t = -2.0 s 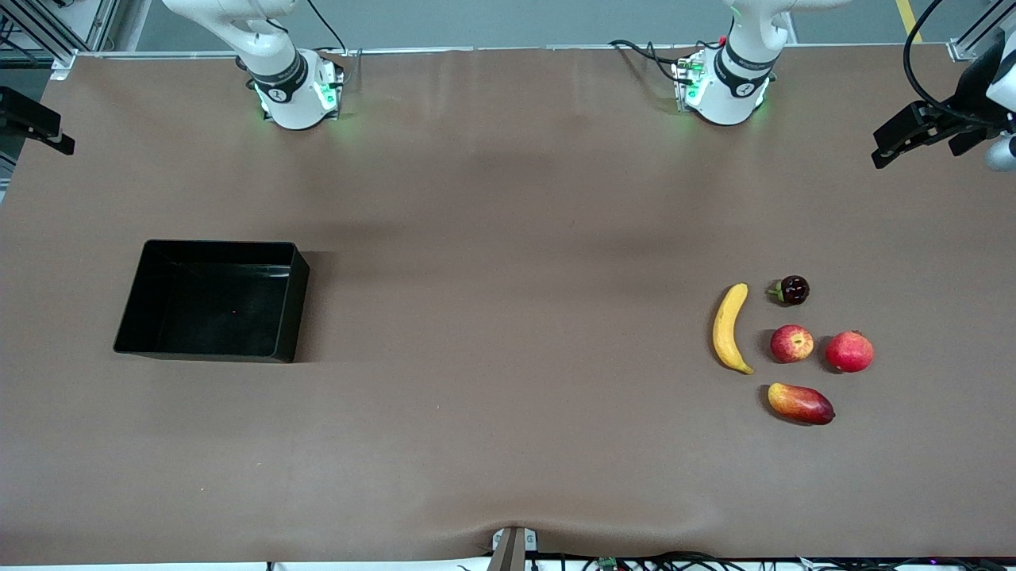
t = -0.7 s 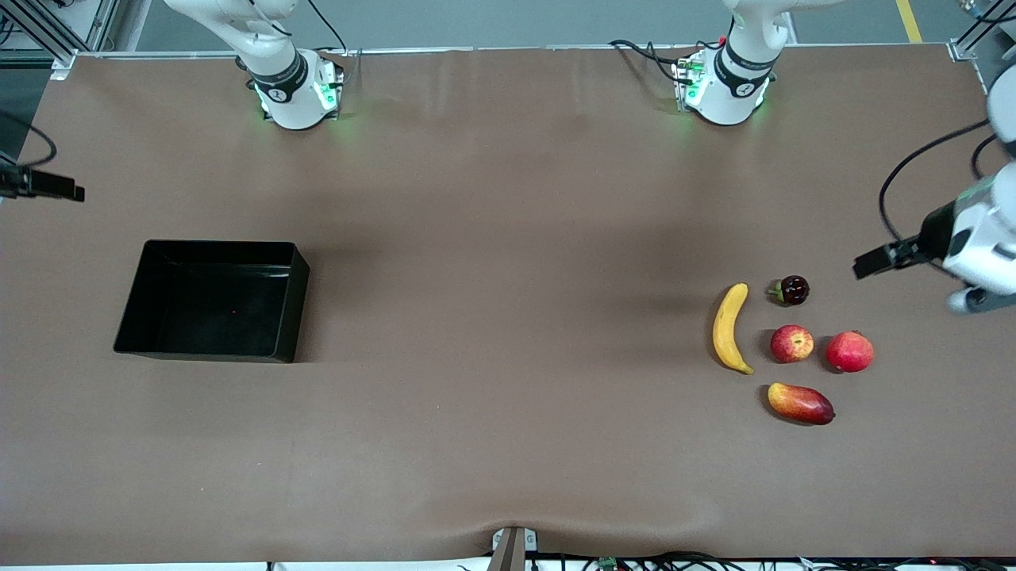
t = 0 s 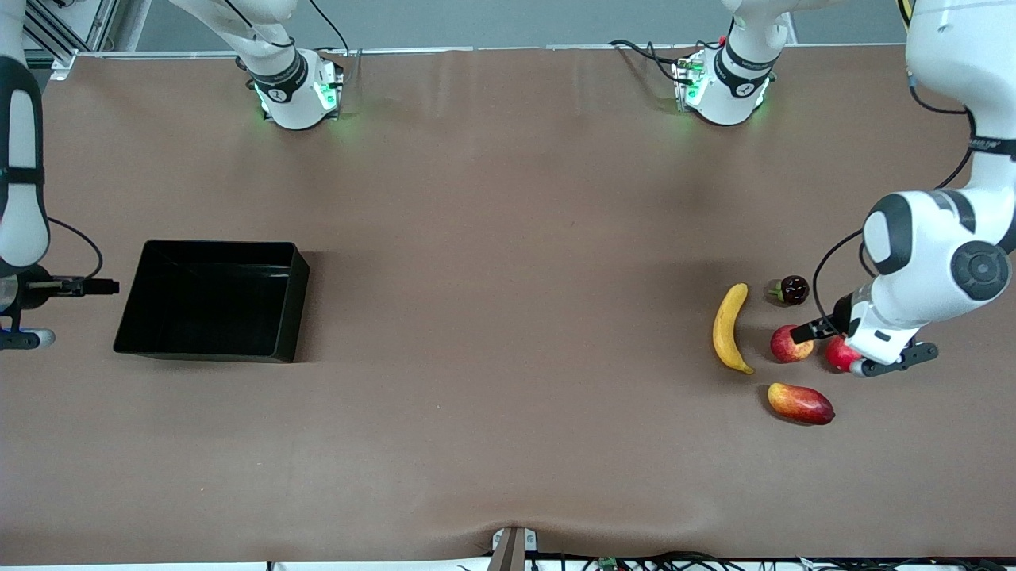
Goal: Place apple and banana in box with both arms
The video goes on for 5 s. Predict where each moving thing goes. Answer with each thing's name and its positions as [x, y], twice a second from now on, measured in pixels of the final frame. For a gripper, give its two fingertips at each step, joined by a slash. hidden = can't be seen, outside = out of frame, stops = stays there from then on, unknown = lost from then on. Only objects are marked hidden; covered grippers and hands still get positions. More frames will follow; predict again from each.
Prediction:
black box: [213, 301] [213, 301] [213, 301] [215, 290] [300, 283] [389, 279] [497, 285] [536, 288] stops
red-yellow apple: [792, 343] [792, 343] [793, 342] [838, 312] [834, 284] [829, 260] [824, 260] [816, 260] [763, 250] [694, 235] hidden
robot's left gripper: [795, 339]/[837, 326] [775, 352]/[814, 340] [776, 348]/[805, 338] [820, 316]/[856, 306] [812, 278]/[855, 270] [802, 262]/[847, 257] [798, 264]/[842, 258] [796, 264]/[840, 257] [774, 261]/[818, 253] [686, 235]/[729, 227] [580, 257]/[620, 251]
robot's right gripper: [64, 286]/[113, 287] [107, 304]/[148, 304] [137, 300]/[145, 300] [134, 294]/[137, 294] [183, 294]/[185, 294] [306, 292]/[308, 292] [425, 289]/[427, 289] [461, 285]/[465, 286] [426, 294]/[460, 300] [310, 286]/[357, 302] [146, 248]/[200, 271]

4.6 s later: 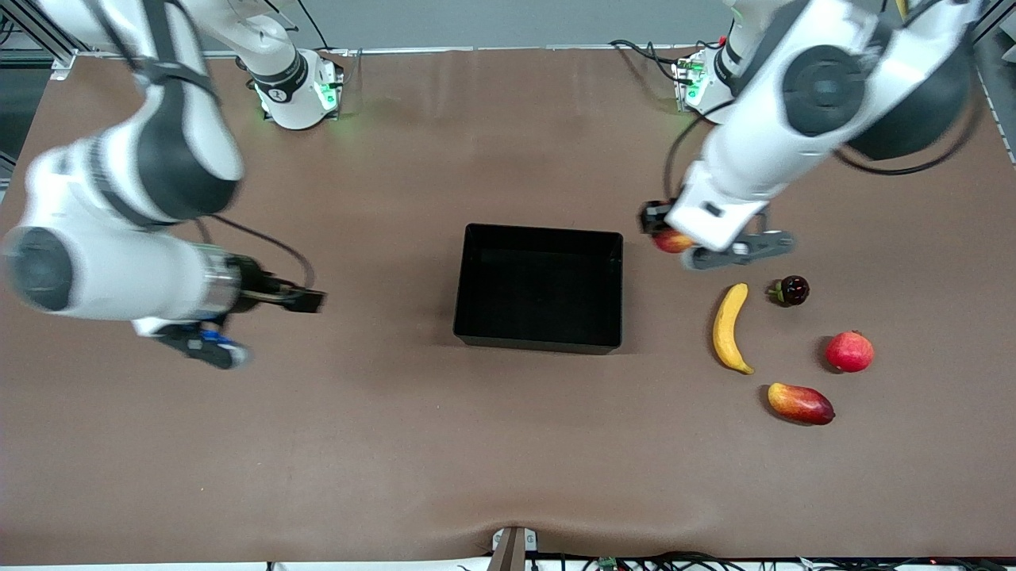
red-yellow apple: [676, 232] hidden hidden [578, 262] hidden hidden [578, 265] stops
robot's left gripper: [649, 232]/[692, 224] [569, 265]/[607, 258] [544, 269]/[576, 261] [557, 267]/[587, 260] [560, 270]/[590, 264] [555, 272]/[595, 263] [590, 272]/[638, 255] [711, 287]/[767, 265] [794, 265]/[856, 244] [764, 290]/[818, 277] [727, 311]/[773, 310]
robot's right gripper: [270, 279]/[318, 297] [118, 232]/[176, 253] [27, 196]/[92, 207] [11, 158]/[76, 166] [6, 164]/[75, 170] [18, 169]/[89, 172] [12, 168]/[83, 172] stops

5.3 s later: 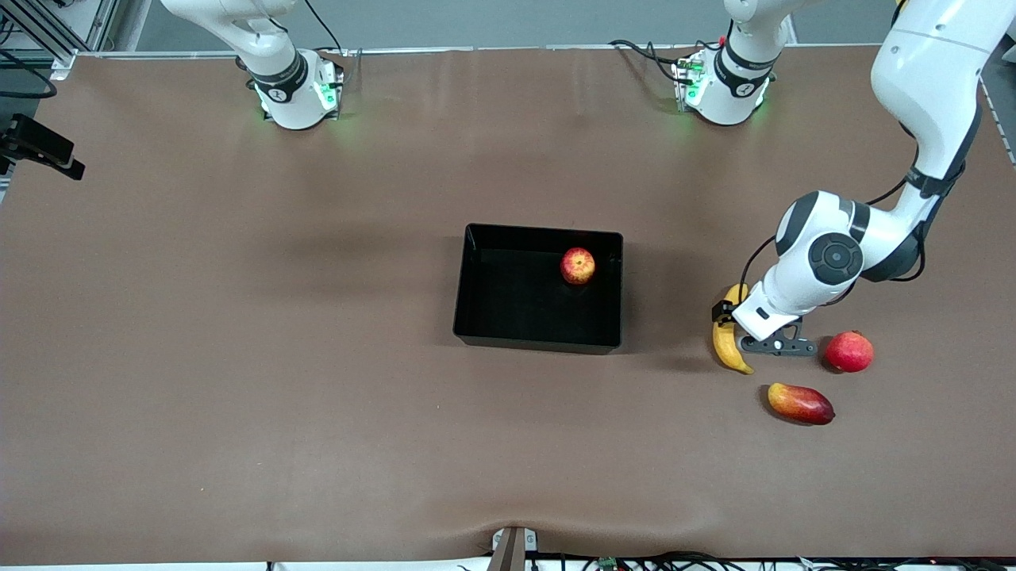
yellow banana: [729, 328] [732, 328] [742, 331] [647, 293] [554, 256] [530, 269] [519, 283] [516, 293] stops
robot's left gripper: [720, 323]/[759, 326] [714, 331]/[749, 333] [723, 337]/[739, 338] [658, 303]/[677, 301] [534, 261]/[552, 258] [506, 275]/[523, 272] [510, 297]/[526, 294] [498, 304]/[514, 301] [495, 305]/[513, 301] [501, 324]/[545, 312] [652, 315]/[709, 298]

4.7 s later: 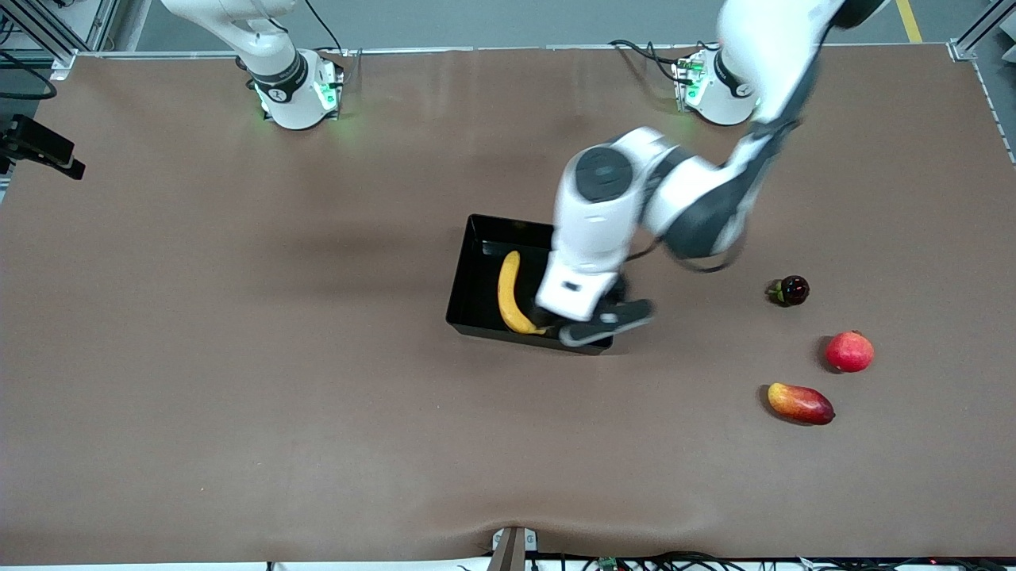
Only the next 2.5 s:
robot's left gripper: [547, 331]/[596, 315] [713, 293]/[775, 277] [825, 221]/[896, 208] [857, 178]/[933, 169] [872, 139]/[941, 132] [866, 145]/[935, 138]

